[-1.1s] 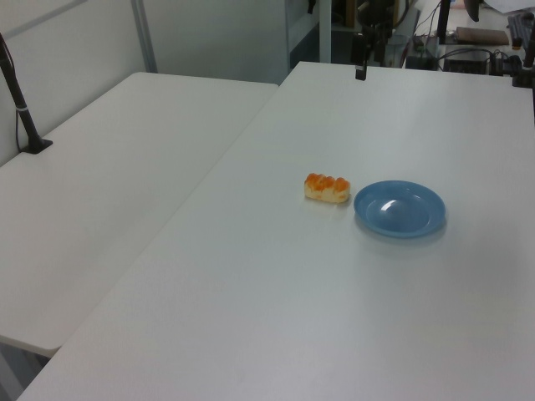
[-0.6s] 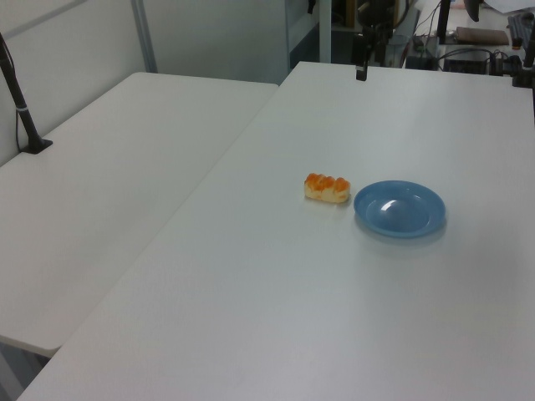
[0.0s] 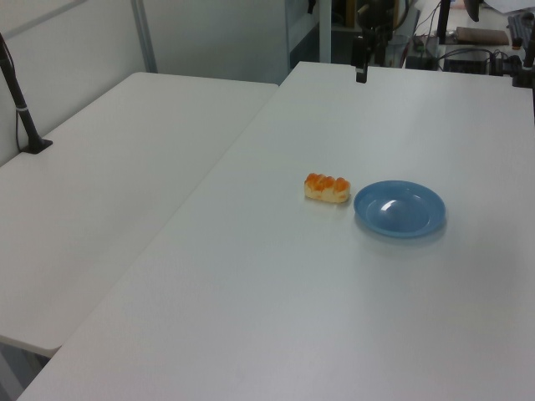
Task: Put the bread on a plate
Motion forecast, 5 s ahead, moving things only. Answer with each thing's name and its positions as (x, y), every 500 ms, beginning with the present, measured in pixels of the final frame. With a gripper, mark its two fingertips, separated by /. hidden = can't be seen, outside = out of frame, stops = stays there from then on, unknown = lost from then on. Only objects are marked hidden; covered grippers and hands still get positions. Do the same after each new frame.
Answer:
orange-topped bread loaf: (327, 188) (327, 188) (327, 188) (327, 188) (327, 188) (327, 188) (351, 176) (384, 182) (393, 198) (393, 205) (393, 205)
gripper: (379, 65)/(362, 82) (372, 74)/(355, 92) (359, 95)/(343, 113) (336, 137)/(322, 156) (329, 172)/(315, 188) (334, 187)/(325, 198) (347, 175)/(339, 184) (392, 182)/(385, 192) (396, 201)/(389, 214) (397, 189)/(386, 210) (387, 129)/(372, 149)

